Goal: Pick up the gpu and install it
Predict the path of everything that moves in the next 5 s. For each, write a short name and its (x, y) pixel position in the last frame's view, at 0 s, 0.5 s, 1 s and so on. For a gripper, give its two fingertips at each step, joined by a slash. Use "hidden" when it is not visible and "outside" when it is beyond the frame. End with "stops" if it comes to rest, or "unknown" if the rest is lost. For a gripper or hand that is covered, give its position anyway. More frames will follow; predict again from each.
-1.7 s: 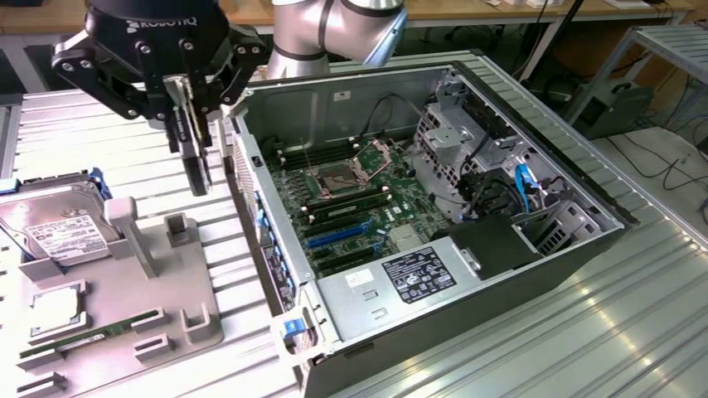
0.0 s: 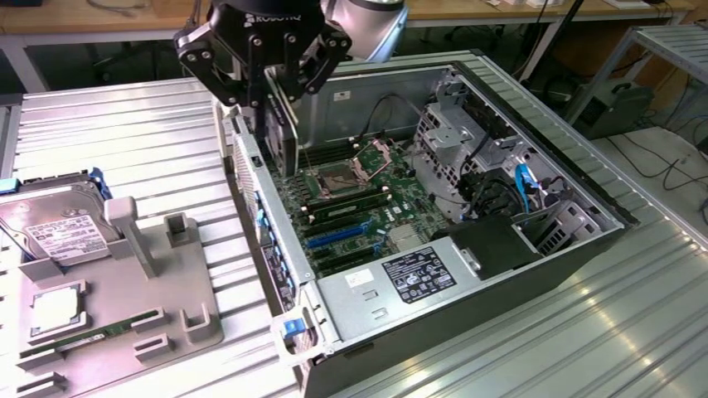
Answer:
graphics card with black fan: (279, 119) (289, 117) (299, 114) (310, 112) (319, 110) (334, 107) (348, 104) (362, 102) (372, 100) (382, 99) (393, 97)
gripper: (280, 127)/(260, 131) (290, 126)/(270, 129) (300, 124)/(281, 127) (309, 122)/(291, 126) (320, 121)/(302, 124) (333, 119)/(316, 122) (348, 116)/(331, 119) (358, 114)/(342, 117) (369, 112)/(353, 116) (377, 111)/(362, 114) (391, 109)/(376, 112)

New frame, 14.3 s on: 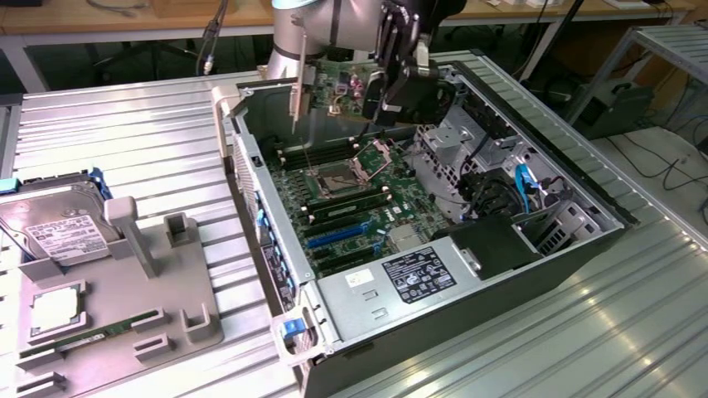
graphics card with black fan: (374, 95) (375, 97) (377, 98) (378, 100) (379, 102) (378, 106) (376, 111) (374, 116) (373, 122) (372, 127) (371, 132)
gripper: (380, 110)/(382, 121) (380, 111)/(384, 122) (380, 112)/(386, 123) (383, 113)/(390, 124) (385, 114)/(393, 125) (384, 118)/(392, 130) (382, 122)/(390, 133) (381, 125)/(388, 136) (379, 128)/(387, 140) (378, 135)/(385, 146) (378, 139)/(385, 150)

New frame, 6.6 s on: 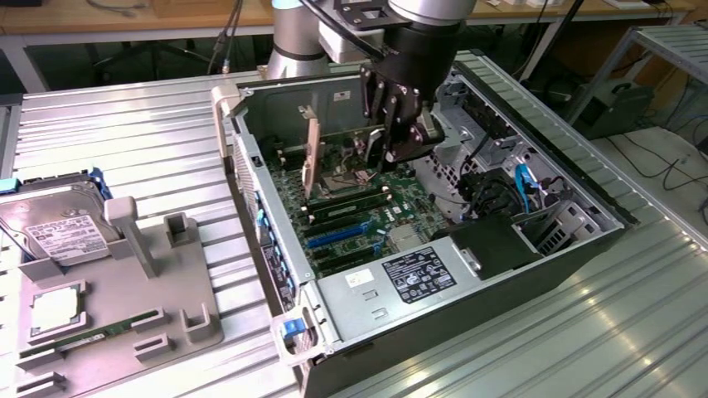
graphics card with black fan: (371, 149) (368, 154) (366, 158) (365, 159) (364, 160) (364, 161) (363, 161) (362, 162) (361, 163) (359, 165) (357, 168)
gripper: (378, 156)/(385, 167) (376, 161)/(383, 172) (373, 164)/(380, 175) (373, 165)/(379, 176) (372, 167)/(379, 178) (372, 168)/(379, 179) (370, 169)/(377, 180) (370, 168)/(376, 178) (369, 167)/(375, 178) (367, 168)/(373, 178) (365, 172)/(371, 182)

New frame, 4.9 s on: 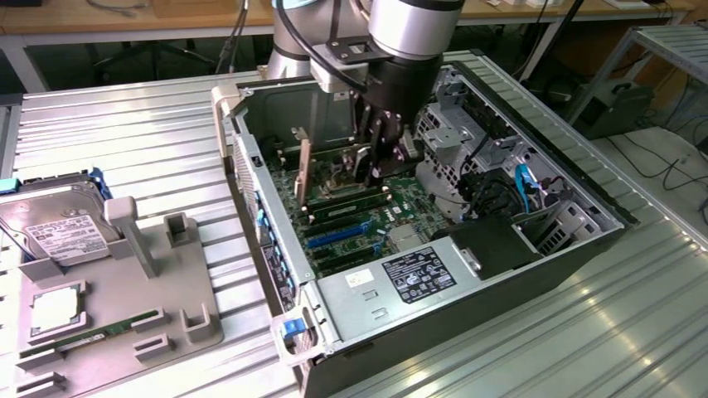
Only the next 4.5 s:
graphics card with black fan: (357, 167) (356, 172) (355, 177) (355, 180) (354, 184) (354, 187) (353, 190) (352, 193) (347, 198) (343, 202)
gripper: (365, 171)/(372, 181) (364, 175)/(370, 186) (363, 179)/(369, 189) (362, 182)/(368, 192) (360, 186)/(366, 196) (360, 189)/(366, 199) (359, 191)/(365, 201) (358, 195)/(364, 205) (355, 198)/(360, 208) (352, 201)/(358, 211)

